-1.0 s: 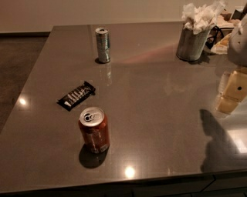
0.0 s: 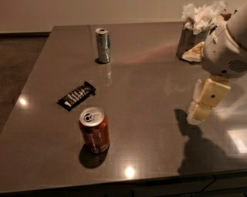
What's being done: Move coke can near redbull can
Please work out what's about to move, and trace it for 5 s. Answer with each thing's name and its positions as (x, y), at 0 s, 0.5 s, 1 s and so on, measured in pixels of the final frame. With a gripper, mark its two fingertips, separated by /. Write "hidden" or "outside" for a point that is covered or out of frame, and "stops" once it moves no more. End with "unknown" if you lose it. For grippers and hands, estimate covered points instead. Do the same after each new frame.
red coke can: (95, 130) (95, 130) (95, 130) (95, 130) (95, 130) (96, 128) (100, 121) (107, 108) (122, 83) (126, 74) (125, 71)
robot gripper: (190, 122)/(183, 57) (161, 133)/(153, 67) (137, 145)/(130, 78) (121, 149)/(116, 85) (105, 152)/(103, 93) (95, 150)/(94, 97) (95, 135)/(98, 96) (99, 117)/(105, 87) (112, 90)/(122, 63) (116, 80)/(127, 53) (115, 76)/(127, 50)

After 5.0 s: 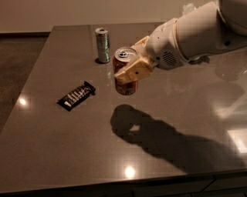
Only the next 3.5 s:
red coke can: (125, 71) (121, 61) (119, 55) (119, 51) (119, 51) (117, 52) stops
robot gripper: (115, 76)/(127, 50) (110, 64)/(123, 43) (109, 57)/(121, 40) (109, 52)/(121, 38) (109, 51)/(121, 38) (108, 52)/(119, 40) stops

